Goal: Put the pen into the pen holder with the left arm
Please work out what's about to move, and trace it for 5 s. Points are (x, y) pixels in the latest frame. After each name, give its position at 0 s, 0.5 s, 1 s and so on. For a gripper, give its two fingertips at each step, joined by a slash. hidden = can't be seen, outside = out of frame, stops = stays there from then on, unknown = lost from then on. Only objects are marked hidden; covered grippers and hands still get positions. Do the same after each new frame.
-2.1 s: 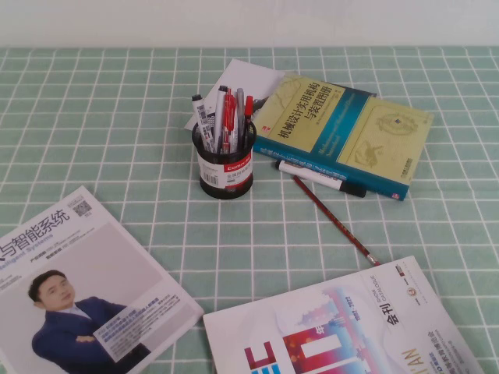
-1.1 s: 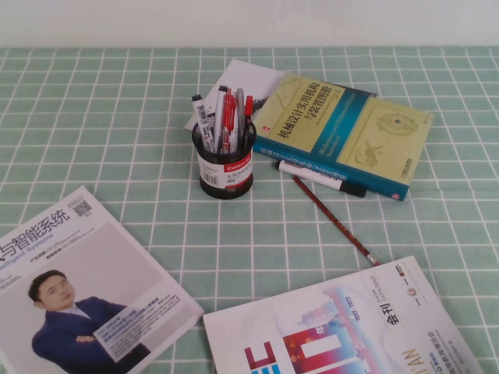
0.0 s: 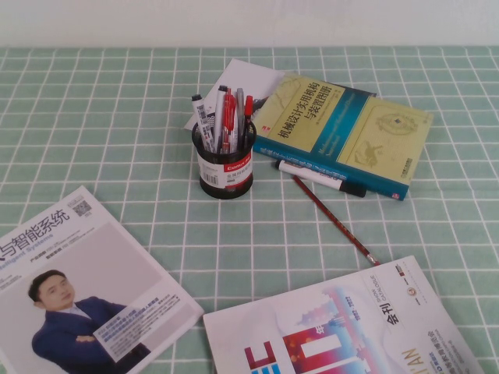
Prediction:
robot's left gripper: outside (17, 236)/(17, 236) (152, 237)/(152, 237) (294, 214)/(294, 214) (326, 202)/(332, 202) (314, 202)/(349, 193) (305, 212)/(338, 204) (303, 215)/(336, 208) (308, 212)/(329, 217) (332, 180)/(333, 197) (333, 188)/(329, 204)

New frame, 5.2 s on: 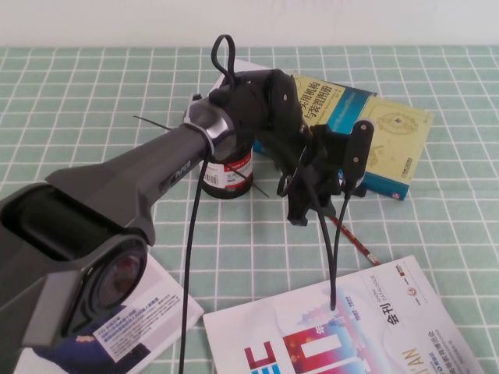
red pencil with eraser: (338, 221) (338, 222) (338, 222) (338, 222) (337, 224) (336, 225) (333, 229) (329, 234) (324, 240) stops
robot's left gripper: (335, 194)/(331, 210) (333, 192)/(328, 208) (336, 200)/(330, 215) (331, 209)/(325, 223) (333, 216)/(328, 229) (324, 230)/(324, 232) (344, 202)/(344, 205) (330, 219)/(330, 222) (321, 203)/(320, 211) (318, 223)/(317, 240) (318, 230)/(316, 246)

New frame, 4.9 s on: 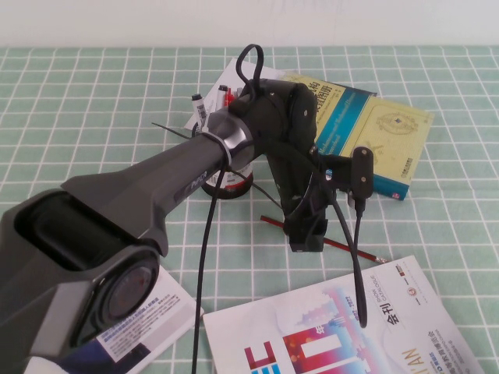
red pencil with eraser: (324, 240) (324, 240) (325, 237) (325, 227) (336, 185) (351, 109) (298, 66) (220, 48) (207, 54) (212, 66) (203, 67)
robot's left gripper: (317, 230)/(315, 247) (317, 233)/(316, 240) (317, 236)/(316, 237) (317, 226)/(317, 227) (329, 187)/(329, 188) (349, 105)/(350, 106) (288, 73)/(289, 73) (213, 28)/(214, 29) (206, 59)/(207, 59) (216, 80)/(217, 81) (204, 84)/(205, 84)

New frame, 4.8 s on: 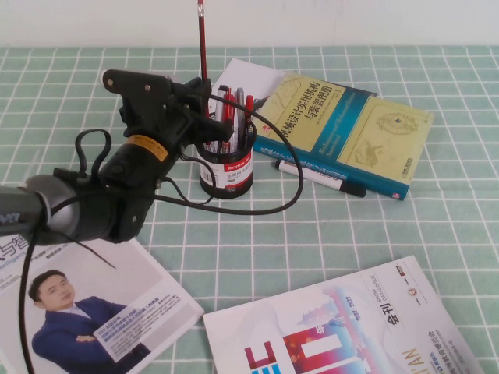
red pencil with eraser: (203, 67) (203, 67) (214, 79) (214, 94) (214, 116) stops
robot's left gripper: (207, 85)/(208, 86) (206, 80)/(207, 80) (215, 87)/(216, 88) (215, 98)/(216, 98) (207, 94)/(228, 98) (195, 57)/(198, 58) (117, 112)/(117, 112) (108, 177)/(109, 177) outside outside outside

